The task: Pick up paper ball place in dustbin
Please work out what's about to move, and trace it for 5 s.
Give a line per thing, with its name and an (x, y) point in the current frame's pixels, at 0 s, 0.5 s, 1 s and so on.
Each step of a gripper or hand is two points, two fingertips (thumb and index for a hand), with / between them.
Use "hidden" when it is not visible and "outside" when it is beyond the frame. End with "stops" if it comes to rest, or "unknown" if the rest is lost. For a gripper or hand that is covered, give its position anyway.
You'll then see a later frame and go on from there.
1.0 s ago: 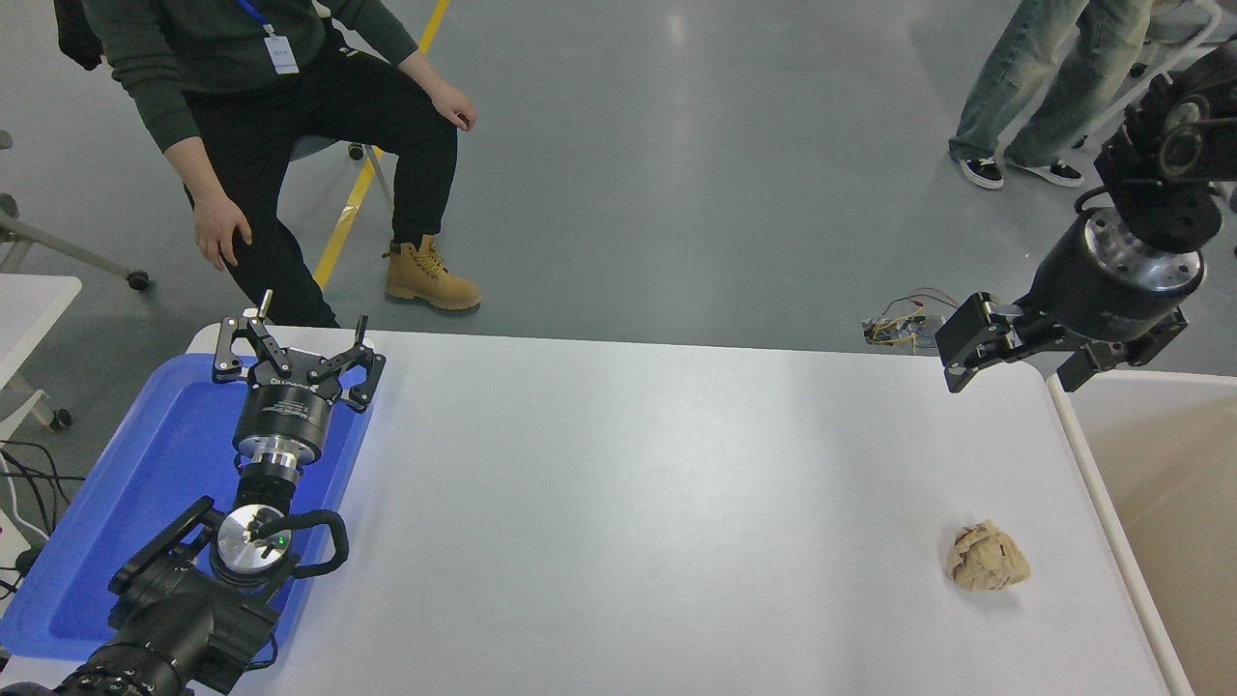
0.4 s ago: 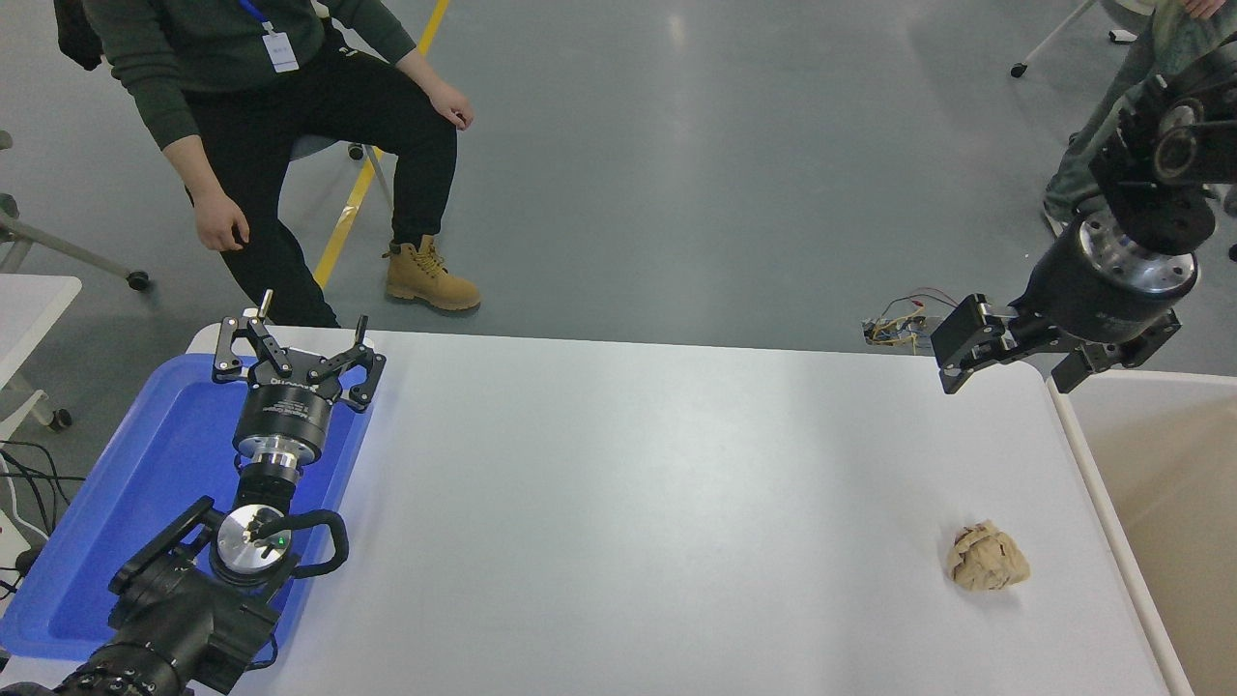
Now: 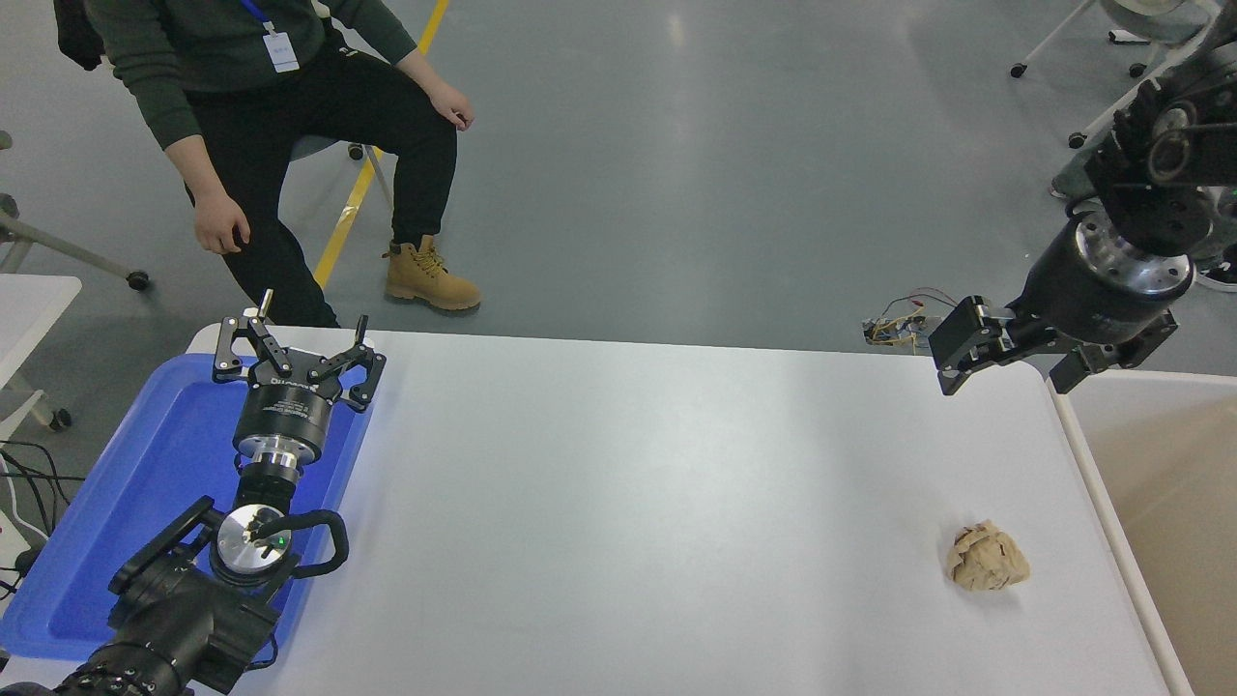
crumpled brown paper ball: (988, 557) (988, 557) (988, 557) (988, 557) (988, 557) (988, 557) (988, 557) (990, 561) (986, 567) (1007, 540) (1070, 462)
right gripper: (947, 391)/(1059, 389) (947, 394)/(1057, 391) (945, 379)/(1055, 377) (967, 385)/(1073, 390) (968, 459)/(1068, 469) (961, 520)/(1054, 537) (950, 539)/(1037, 562) (953, 543)/(1026, 569) (957, 550)/(1007, 570) (980, 525)/(1019, 539) (1043, 450)/(1081, 459)

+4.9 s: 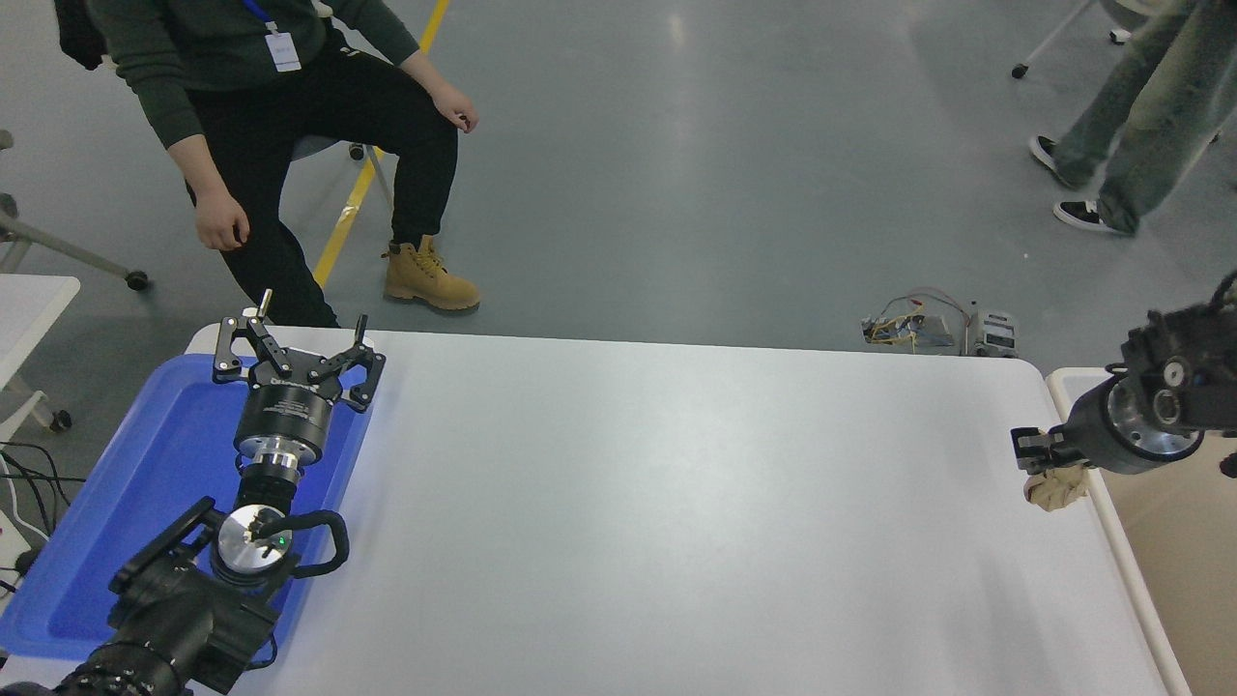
crumpled brown paper ball: (1057, 481) (1137, 357) (1163, 340) hidden hidden hidden hidden (1185, 570) hidden hidden hidden
right gripper: (1032, 470)/(1069, 479) (1105, 344)/(1149, 348) (1129, 329)/(1173, 332) (1187, 304)/(1212, 311) outside (1210, 479)/(1235, 566) (1199, 507)/(1222, 594) (1188, 522)/(1210, 610) (1193, 446)/(1215, 540) (1195, 305)/(1187, 434) (1120, 183)/(1079, 273)
human hand on the left: (247, 238)/(240, 247) (247, 238)/(240, 247) (249, 237)/(241, 247) (250, 236)/(242, 247) (255, 230)/(246, 243) (300, 190)/(291, 204) (324, 159)/(321, 175) (317, 140)/(320, 156) (312, 127)/(315, 143) stops
human hand on the right: (460, 126)/(470, 131) (458, 126)/(468, 131) (458, 126)/(468, 133) (458, 126)/(468, 133) (456, 125)/(468, 130) (380, 147)/(390, 155) (333, 158)/(343, 172) (324, 145)/(334, 161) (313, 137)/(322, 152) stops

